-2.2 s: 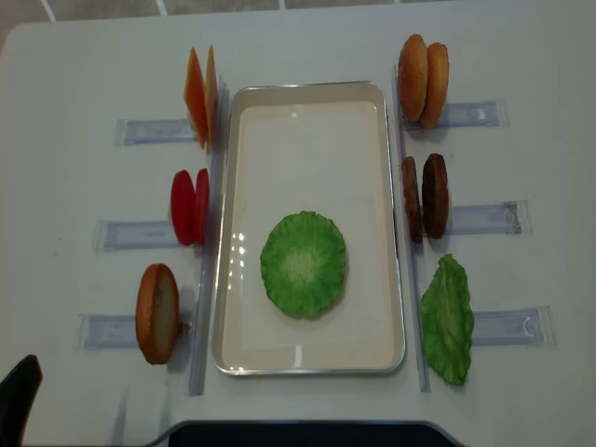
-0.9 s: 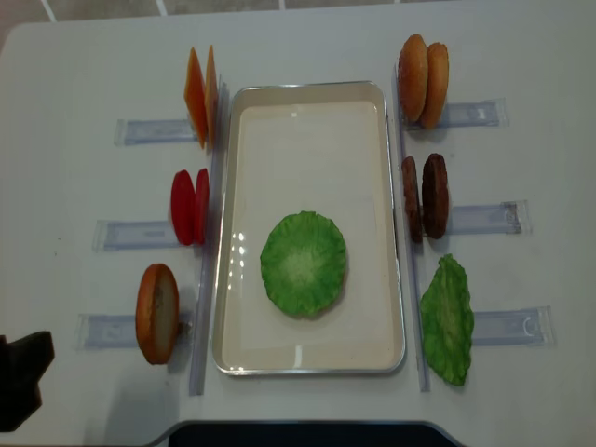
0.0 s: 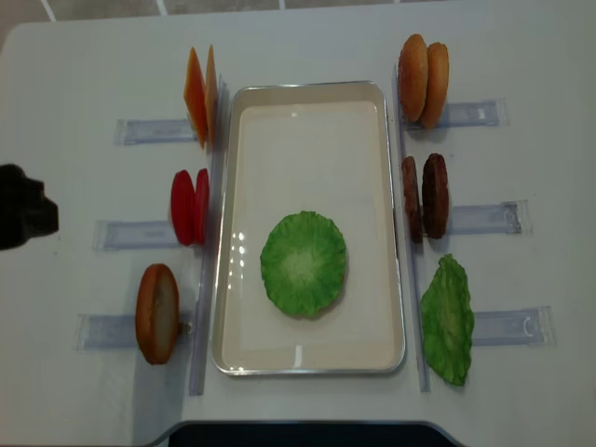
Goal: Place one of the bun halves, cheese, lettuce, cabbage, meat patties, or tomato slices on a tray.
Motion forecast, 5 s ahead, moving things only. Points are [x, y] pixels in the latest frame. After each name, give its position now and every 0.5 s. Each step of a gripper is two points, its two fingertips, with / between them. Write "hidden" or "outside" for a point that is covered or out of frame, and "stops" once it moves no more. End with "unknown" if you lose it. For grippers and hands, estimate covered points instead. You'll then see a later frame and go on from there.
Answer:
black robot gripper: [23, 243]/[57, 227] [38, 174]/[76, 165] [54, 159]/[91, 151] [81, 160]/[118, 155] [112, 163]/[148, 160] [157, 175]/[193, 174] [171, 189]/[206, 187] [183, 196]/[217, 194] [187, 203]/[220, 201] [190, 211]/[213, 210] [190, 215]/[201, 215]

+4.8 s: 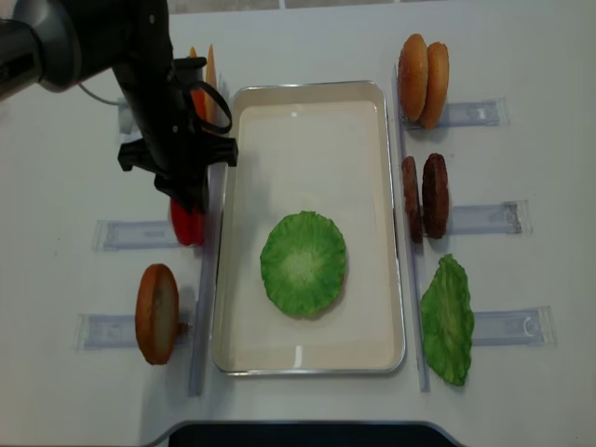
red tomato slice: [197, 207] [195, 209] [197, 182] [207, 162] [237, 176] [275, 203] [307, 226] [319, 235] [323, 242] [323, 245] [319, 249]
black robot gripper: [192, 213]/[203, 213] [187, 216]/[198, 217] [187, 190]/[197, 191] [197, 172]/[206, 171] [226, 187]/[235, 185] [264, 215]/[273, 213] [296, 239]/[304, 236] [308, 249]/[316, 245] [312, 256]/[321, 252] [312, 260]/[322, 256] [301, 265]/[323, 259]

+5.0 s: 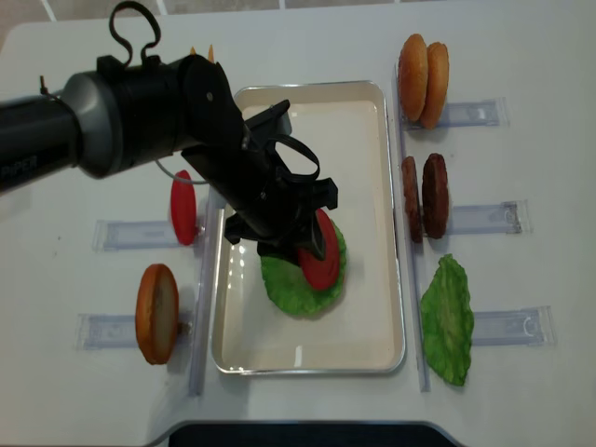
red tomato slice: [319, 250] [311, 257] [305, 262] stops
black robot gripper: [300, 265]/[323, 259] [285, 276]/[319, 267] [259, 267]/[297, 262] [223, 233]/[264, 236] [197, 208]/[237, 210] [173, 185]/[212, 185] [148, 162]/[188, 159] [103, 149]/[142, 145] [54, 146]/[95, 140] [18, 168]/[60, 164] [1, 256]/[37, 240]

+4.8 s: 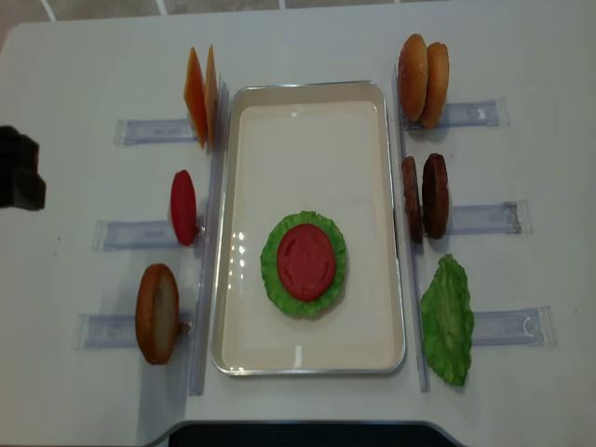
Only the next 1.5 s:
black robot gripper: [2, 209]/[43, 207] [0, 328]/[28, 291] [0, 404]/[9, 347] [0, 441]/[8, 376]

